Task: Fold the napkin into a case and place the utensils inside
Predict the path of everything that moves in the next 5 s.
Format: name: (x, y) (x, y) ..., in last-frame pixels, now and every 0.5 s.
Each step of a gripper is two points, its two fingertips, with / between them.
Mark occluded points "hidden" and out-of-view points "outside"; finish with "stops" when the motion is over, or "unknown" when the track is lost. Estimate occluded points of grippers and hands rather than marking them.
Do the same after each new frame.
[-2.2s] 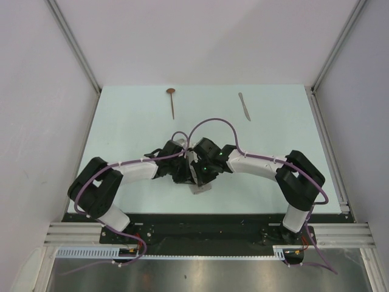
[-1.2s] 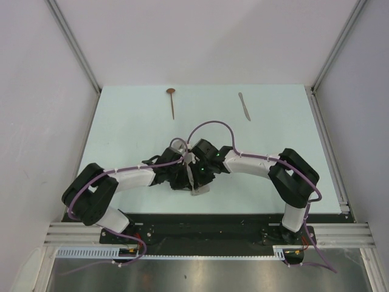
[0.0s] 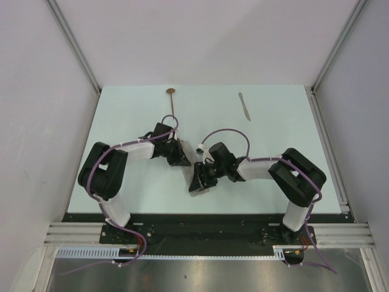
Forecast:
robot's left gripper: (190, 164)/(190, 164) (187, 165)/(187, 165) (185, 164)/(185, 164) (183, 158)/(183, 158) (188, 168)/(188, 168) (184, 158)/(184, 158) (181, 158)/(181, 158) (179, 156)/(179, 156) (179, 151)/(179, 151) (177, 141)/(178, 140) (180, 145)/(181, 145)
robot's right gripper: (190, 190)/(197, 189) (198, 180)/(206, 180) (198, 180)/(198, 180) (191, 187)/(191, 187) (193, 183)/(193, 183) (191, 179)/(191, 179) (189, 186)/(190, 186) (190, 173)/(194, 173) (190, 185)/(192, 185) (183, 163)/(185, 163) (186, 157)/(186, 157)

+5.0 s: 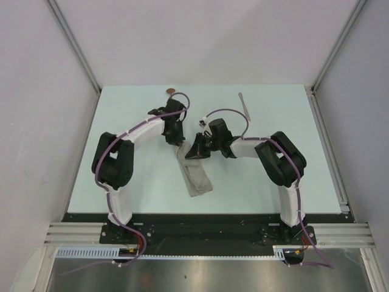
robot's left gripper: (180, 145)/(181, 145) (177, 147)/(178, 147) (178, 147)/(178, 147) (181, 145)/(181, 145) (184, 141)/(184, 141) (193, 163)/(193, 163) (188, 165)/(188, 165) (174, 144)/(175, 143) (161, 150)/(162, 149) (180, 173)/(180, 173) (184, 177)/(184, 177)
robot's right gripper: (186, 157)/(186, 157) (181, 153)/(181, 153) (179, 152)/(179, 152) (178, 153)/(178, 153) (186, 151)/(188, 151) (195, 166)/(197, 167) (195, 186)/(197, 186) (188, 180)/(195, 178) (187, 178)/(197, 173) (195, 184)/(204, 178) (196, 185)/(202, 181)

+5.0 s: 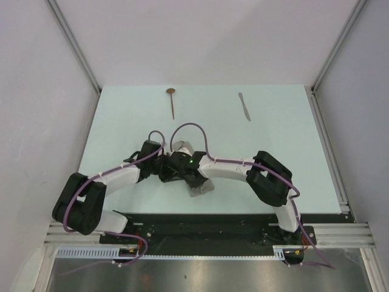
robot's left gripper: (184, 177)/(184, 177) (185, 178)/(185, 178) (186, 181)/(186, 181) (186, 180)/(186, 180) (189, 176)/(189, 176) (188, 181)/(188, 181) (190, 186)/(190, 186) (188, 187)/(188, 187) (181, 164)/(181, 164) (186, 167)/(186, 167) (185, 163)/(185, 163)
robot's right gripper: (196, 185)/(202, 182) (199, 183)/(199, 183) (195, 182)/(195, 182) (195, 181)/(195, 181) (196, 180)/(196, 180) (196, 180)/(196, 180) (192, 180)/(192, 180) (190, 184)/(190, 184) (189, 185)/(190, 185) (187, 186)/(194, 185) (188, 175)/(191, 175)

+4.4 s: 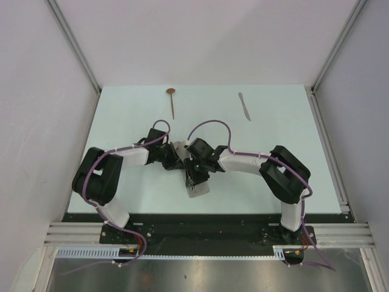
grey cloth napkin: (191, 169) (192, 169) (192, 169) (192, 169) (192, 169) (191, 169) (189, 168) (190, 169) (198, 175) (209, 174) (215, 170)
robot's left gripper: (186, 167)/(186, 167) (186, 163)/(186, 163) (184, 163)/(184, 163) (184, 163)/(184, 163) (183, 163)/(183, 163) (177, 158)/(179, 156) (154, 135)/(157, 131) (156, 151)/(159, 149) (174, 163)/(176, 162) (195, 154)/(195, 154) (205, 153)/(206, 152)
robot's right gripper: (187, 186)/(192, 185) (188, 175)/(192, 174) (188, 186)/(190, 185) (184, 185)/(193, 181) (185, 191)/(195, 185) (192, 186)/(192, 186) (188, 183)/(188, 183) (190, 181)/(190, 181) (205, 186)/(205, 186) (218, 186)/(218, 186) (222, 174)/(228, 178)

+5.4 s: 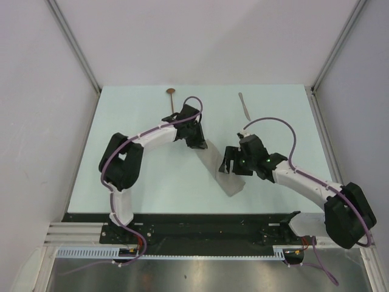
grey cloth napkin: (220, 167) (220, 167) (221, 167) (221, 167) (221, 167) (213, 170) (206, 173) stops
robot's left gripper: (205, 148)/(207, 147) (206, 145)/(207, 145) (207, 146)/(208, 145) (201, 134)/(204, 133) (182, 162)/(186, 161) (169, 154)/(173, 152) (165, 153)/(170, 151) (172, 156)/(175, 154) (170, 129)/(178, 125) (164, 103)/(171, 100) (165, 105)/(173, 101)
robot's right gripper: (221, 169)/(235, 171) (211, 184)/(219, 183) (230, 169)/(236, 170) (224, 177)/(231, 178) (239, 166)/(245, 167) (228, 176)/(232, 176) (209, 185)/(213, 185) (207, 180)/(213, 180) (202, 179)/(210, 178) (224, 142)/(238, 143) (230, 112)/(246, 115)

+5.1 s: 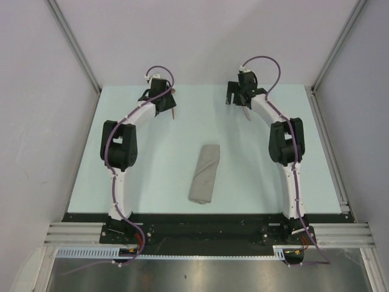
silver knife: (244, 106) (244, 107) (242, 108) (240, 114) (239, 129) (238, 135) (238, 135) (241, 141) (244, 147) (245, 152) (246, 156)
robot's left gripper: (166, 107)/(174, 104) (181, 109)/(189, 106) (179, 116)/(187, 113) (182, 127)/(191, 124) (217, 143)/(226, 140) (219, 147)/(228, 147) (216, 152)/(224, 152) (215, 155)/(225, 155) (226, 161)/(238, 162) (236, 160)/(248, 162) (234, 159)/(245, 162)
robot's right gripper: (229, 102)/(245, 104) (239, 96)/(254, 95) (239, 106)/(244, 105) (239, 115)/(239, 115) (245, 137)/(245, 137) (234, 126)/(242, 127) (234, 129)/(244, 129) (238, 130)/(243, 130) (244, 139)/(244, 139) (248, 149)/(248, 149) (249, 141)/(254, 143)

